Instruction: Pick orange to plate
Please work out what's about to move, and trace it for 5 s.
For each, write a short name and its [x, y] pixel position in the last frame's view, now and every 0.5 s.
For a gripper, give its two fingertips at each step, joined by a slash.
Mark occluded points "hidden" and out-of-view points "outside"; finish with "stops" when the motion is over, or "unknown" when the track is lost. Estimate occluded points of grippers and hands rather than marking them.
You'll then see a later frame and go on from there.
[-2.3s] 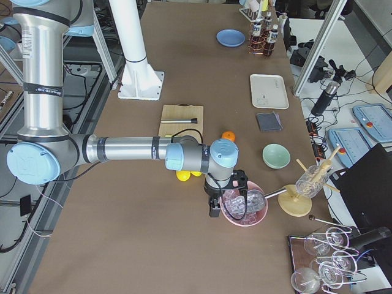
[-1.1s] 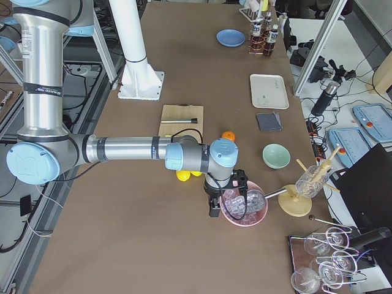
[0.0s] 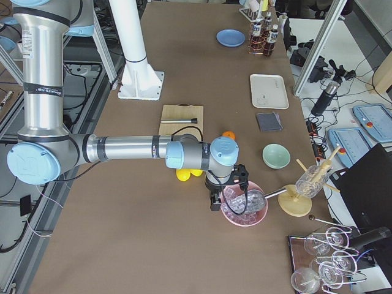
blue plate: [231, 38] [231, 38] [231, 38] [231, 38] [231, 38] [231, 38] [231, 38] [230, 37] [227, 34] [225, 36] [221, 51]
robot's left gripper: outside outside outside [236, 7]/[233, 11] [233, 22]/[230, 26] [231, 25]/[228, 29] [230, 27]/[228, 31] [229, 30]/[228, 32] [227, 31]/[227, 31] [227, 26]/[227, 26] [223, 36]/[223, 36]
robot's right gripper: [211, 186]/[213, 207] [211, 186]/[213, 207] [211, 185]/[213, 207] [210, 185]/[213, 206] [211, 183]/[214, 204] [211, 182]/[214, 202] [211, 181]/[214, 201] [210, 181]/[214, 201] [211, 180]/[214, 200] [211, 179]/[215, 199] [213, 177]/[217, 197]

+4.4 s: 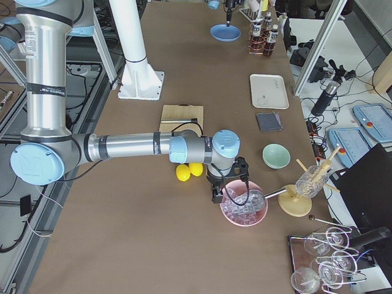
blue plate: [225, 32] [222, 47] [219, 64] [218, 83] [218, 86] stops
robot's left gripper: [227, 27]/[227, 27] [225, 30]/[225, 30] [217, 59]/[217, 59] [216, 74]/[216, 75] [218, 74]/[218, 76] [225, 56]/[225, 60] [231, 30]/[230, 35] [231, 8]/[228, 13] [225, 1]/[223, 6] stops
robot's right gripper: [211, 180]/[214, 200] [213, 177]/[217, 197] [213, 178]/[217, 198] [213, 177]/[217, 197] [215, 176]/[219, 196] [227, 162]/[230, 181] [234, 137]/[235, 153] [231, 126]/[232, 140] [231, 127]/[232, 141] [230, 132]/[231, 145] [227, 133]/[228, 146]

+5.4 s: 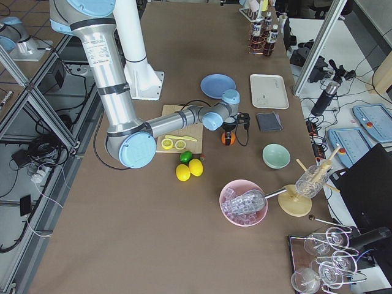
orange: [228, 138] [226, 116] [224, 99] [220, 89] [217, 85] stops
robot's right gripper: [227, 134]/[227, 145] [229, 118]/[228, 128] [223, 93]/[220, 101] [219, 85]/[216, 92] [217, 84]/[214, 90] [219, 81]/[215, 90] [232, 87]/[229, 96] [247, 113]/[248, 125] [243, 153]/[248, 169] [227, 186]/[232, 206] [214, 198]/[216, 219]

